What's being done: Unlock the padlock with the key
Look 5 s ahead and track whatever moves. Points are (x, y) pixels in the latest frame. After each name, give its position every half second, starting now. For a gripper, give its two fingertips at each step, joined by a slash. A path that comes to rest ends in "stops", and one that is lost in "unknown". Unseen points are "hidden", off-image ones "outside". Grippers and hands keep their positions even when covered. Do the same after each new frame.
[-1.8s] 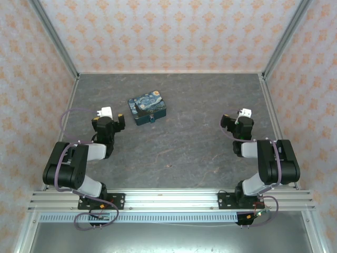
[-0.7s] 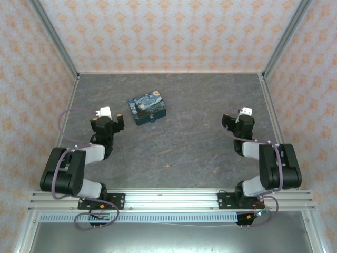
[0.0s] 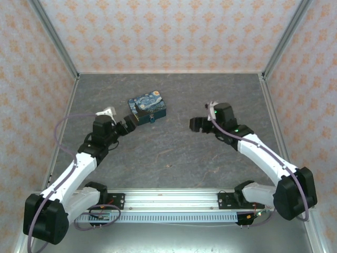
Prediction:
small metal key: (168, 166) (168, 166) (168, 166) (168, 166) hidden (173, 126) (174, 119) (174, 118) stops
robot's left gripper: (120, 125)/(134, 117) (134, 136)/(147, 127) (133, 135)/(146, 127) (133, 136)/(146, 127) (131, 134)/(144, 126) (149, 118)/(157, 112) (169, 115)/(174, 112) (172, 112)/(173, 112) (171, 113)/(171, 113) (177, 111)/(177, 111) (178, 112)/(178, 112)
robot's right gripper: (192, 122)/(206, 121) (171, 159)/(181, 154) (167, 164)/(173, 161) (169, 166)/(171, 165) (172, 159)/(172, 159) (176, 124)/(176, 124) (175, 121)/(175, 121) (175, 121)/(175, 121) (176, 121)/(181, 122) stops

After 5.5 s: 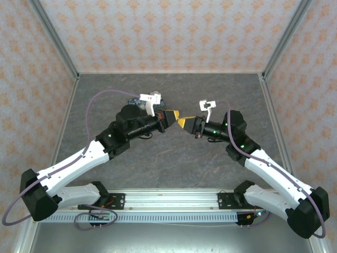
small metal key: (178, 119) (181, 120) (184, 122) (187, 123) (187, 124) (187, 125) (187, 126) (186, 128) (183, 129) (175, 126) (175, 122)
blue Starry Night tin box: (147, 108) (147, 108) (147, 108) (147, 108) (148, 108) (153, 109) (159, 113) (167, 119) (172, 123) stops
small blue padlock: hidden hidden (152, 120) (152, 120) (153, 120) (155, 121) (159, 126) (164, 132) (168, 137) stops
robot's left gripper: (178, 112)/(178, 112) (166, 110)/(176, 111) (124, 105)/(139, 96) (120, 109)/(132, 98) (129, 107)/(139, 97) (133, 104)/(142, 98) (151, 108)/(161, 106) (157, 109)/(170, 108) (141, 106)/(155, 106) (148, 140)/(160, 139) (159, 141)/(170, 141)
robot's right gripper: (179, 121)/(180, 120) (181, 122)/(181, 122) (187, 125)/(187, 125) (189, 126)/(189, 126) (190, 127)/(190, 127) (190, 128)/(190, 128) (190, 128)/(190, 128) (190, 128)/(190, 128) (186, 132)/(186, 132) (177, 127)/(177, 127) (177, 123)/(177, 123)

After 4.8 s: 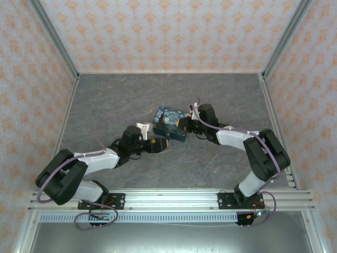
small metal key: (175, 122) (175, 122) (175, 122) (175, 122) (176, 121) (177, 122) (183, 125) (185, 132) (184, 141) (182, 139) (180, 135)
blue Starry Night tin box: (172, 123) (172, 123) (172, 123) (173, 122) (174, 121) (174, 121) (176, 120) (177, 119) stops
small blue padlock: (168, 137) hidden hidden hidden hidden hidden hidden hidden (175, 130) stops
robot's left gripper: (156, 142)/(167, 142) (161, 138)/(172, 138) (163, 137)/(173, 138) (166, 135)/(174, 136) (171, 135)/(176, 135) (171, 135)/(175, 135) (171, 134)/(174, 133) (175, 133)/(178, 131) stops
robot's right gripper: (177, 123)/(177, 123) (177, 124)/(177, 124) (177, 124)/(177, 124) (177, 124)/(177, 124) (178, 123)/(178, 123) (178, 123)/(178, 123) (184, 121)/(184, 121) (190, 142)/(190, 142) (186, 144)/(186, 144) (185, 141)/(185, 141) (183, 136)/(183, 136)

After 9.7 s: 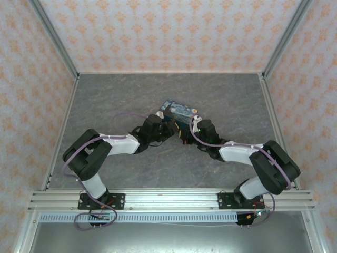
robot's left gripper: (175, 130)/(178, 128) (176, 130)/(178, 128) (176, 129)/(178, 127) (175, 130)/(178, 128) (175, 130)/(178, 128) (175, 130)/(178, 128) (173, 133)/(178, 128) (165, 134)/(171, 126) (170, 133)/(173, 127) (172, 130)/(173, 128) (172, 130)/(173, 130)

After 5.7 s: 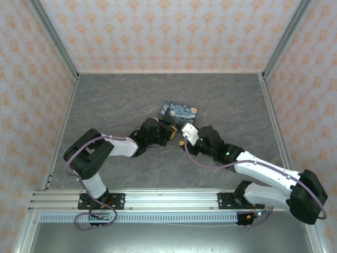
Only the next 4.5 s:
robot's right gripper: (182, 141)/(189, 132) (185, 141)/(190, 130) (183, 141)/(187, 132) (183, 139)/(185, 135) (183, 138)/(185, 135) (182, 139)/(185, 134) (183, 138)/(188, 131) (182, 139)/(185, 133) (182, 135)/(182, 135) (183, 134)/(183, 134)

